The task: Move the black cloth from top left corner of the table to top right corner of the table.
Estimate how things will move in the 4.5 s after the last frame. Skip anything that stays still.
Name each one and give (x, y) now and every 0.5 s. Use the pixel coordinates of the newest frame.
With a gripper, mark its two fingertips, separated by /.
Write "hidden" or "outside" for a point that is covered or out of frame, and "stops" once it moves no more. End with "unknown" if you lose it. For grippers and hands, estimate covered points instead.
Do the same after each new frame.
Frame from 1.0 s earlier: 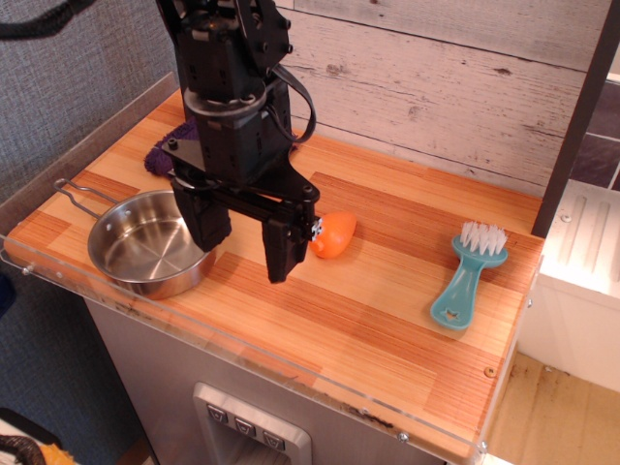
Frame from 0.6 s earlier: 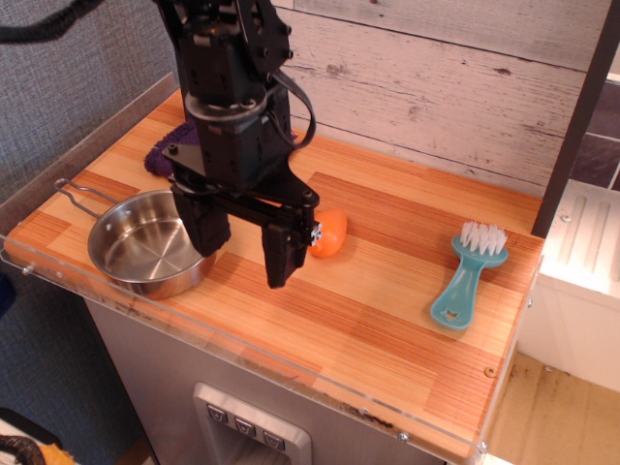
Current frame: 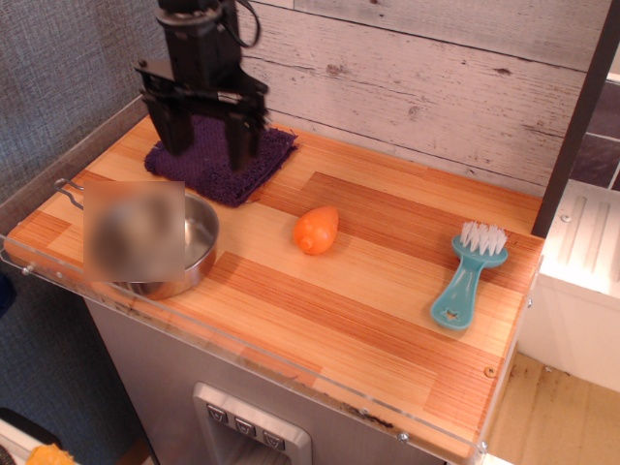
dark purple cloth: (221, 157) (221, 157) (221, 157) (221, 157) (221, 157) (267, 165) (377, 187) (411, 204) (445, 221) (445, 221)
orange toy carrot: (316, 230) (325, 232) (316, 231) (321, 232) (319, 232) (320, 232) (325, 251) (318, 250) (310, 249) (326, 247)
teal brush with white bristles: (469, 274) (469, 274) (469, 274) (469, 274) (469, 274) (469, 274) (469, 274) (480, 293) (491, 312) (491, 312)
black robot gripper: (177, 154)/(238, 171) (161, 129)/(218, 140) (179, 133)/(232, 144) (193, 142)/(243, 155) (201, 148)/(250, 162) (243, 157)/(298, 168) (352, 176)/(413, 190) (385, 192)/(452, 209) (418, 208)/(492, 229) (402, 181)/(478, 197)

